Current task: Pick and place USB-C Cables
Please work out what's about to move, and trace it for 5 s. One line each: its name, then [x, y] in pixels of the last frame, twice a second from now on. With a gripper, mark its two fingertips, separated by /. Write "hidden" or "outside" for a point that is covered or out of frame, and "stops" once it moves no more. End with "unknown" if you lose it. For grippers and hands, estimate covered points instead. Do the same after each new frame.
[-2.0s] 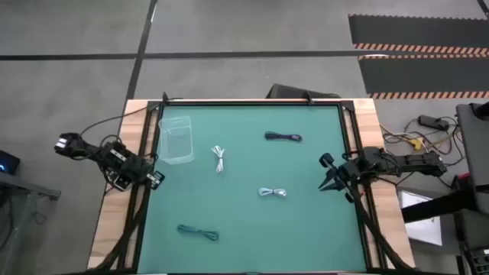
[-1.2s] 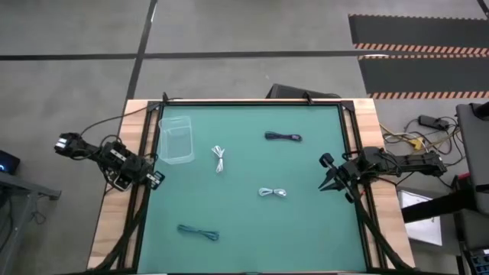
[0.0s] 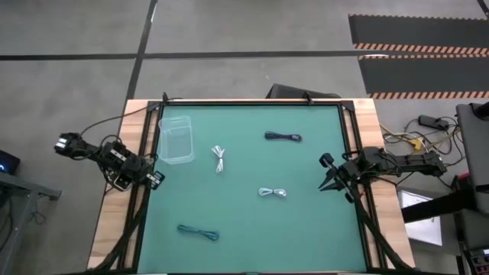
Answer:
robot's left gripper: [146, 173]/[146, 173] [144, 172]/[144, 172] [142, 181]/[142, 181] [177, 164]/[177, 164] [197, 168]/[197, 169] [196, 167]/[196, 167] [206, 169]/[206, 169] [212, 180]/[212, 180] [219, 198]/[219, 198] [214, 211]/[214, 211] [203, 228]/[203, 228]
robot's right gripper: [321, 190]/[321, 190] [321, 190]/[321, 190] [321, 190]/[321, 190] [323, 188]/[323, 188] [321, 171]/[321, 171] [323, 161]/[322, 161] [332, 155]/[332, 155] stops

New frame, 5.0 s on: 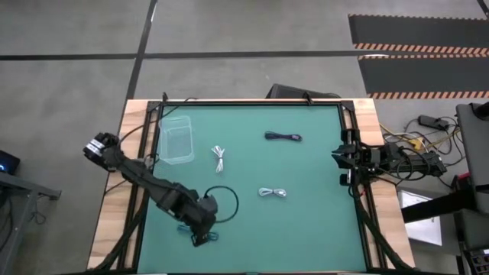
dark teal bundled cable: [198, 232] [198, 232] [198, 232] [198, 232] [198, 232] [198, 232] [198, 232] [198, 232] [198, 232] [202, 229] [203, 210]
robot's left gripper: [203, 228]/[203, 228] [192, 238]/[192, 238] [194, 237]/[194, 237] [198, 229]/[198, 236] [198, 229]/[198, 237] [198, 230]/[198, 237] [199, 231]/[199, 238] [199, 233]/[199, 238] [198, 236]/[198, 237] [203, 234]/[203, 235] [205, 212]/[206, 213]

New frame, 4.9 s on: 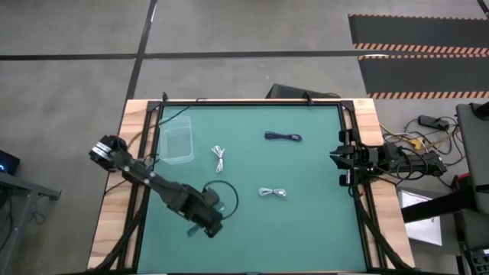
dark teal bundled cable: [206, 218] [190, 176] [185, 148] [183, 142] [180, 136] [178, 131] [177, 136] [176, 140] stops
robot's left gripper: [206, 218]/[207, 219] [191, 173]/[192, 174] [186, 144]/[187, 145] [181, 130]/[182, 131] [178, 125]/[179, 125] [178, 129]/[179, 129] [177, 135]/[178, 135] [174, 142]/[175, 142] [178, 139]/[179, 139] [178, 139]/[179, 139] [177, 143]/[178, 143]

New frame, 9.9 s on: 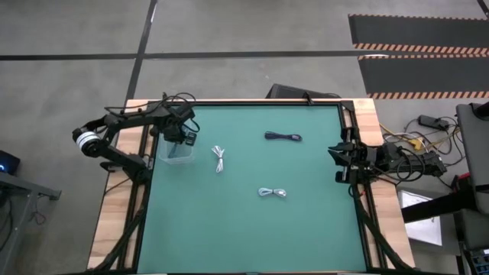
robot's left gripper: [177, 141]/[178, 141] [177, 142]/[181, 143] [177, 140]/[181, 141] [200, 133]/[203, 134] [232, 147]/[235, 150] [238, 165]/[241, 167] [225, 168]/[227, 169] [224, 161]/[225, 161] stops

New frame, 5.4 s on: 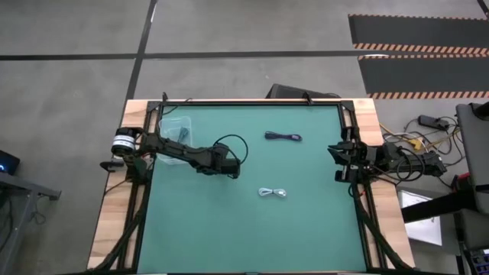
white bundled cable: hidden hidden [224, 155] [214, 150] hidden hidden hidden [175, 137] [175, 140] stops
robot's left gripper: [222, 161]/[222, 161] [222, 160]/[223, 160] [225, 158]/[225, 158] [220, 154]/[220, 154] [187, 146]/[188, 146] [174, 144]/[174, 144] [175, 137]/[175, 137] [172, 130]/[172, 130] [172, 130]/[172, 131] [170, 135]/[170, 136] [170, 135]/[170, 135]

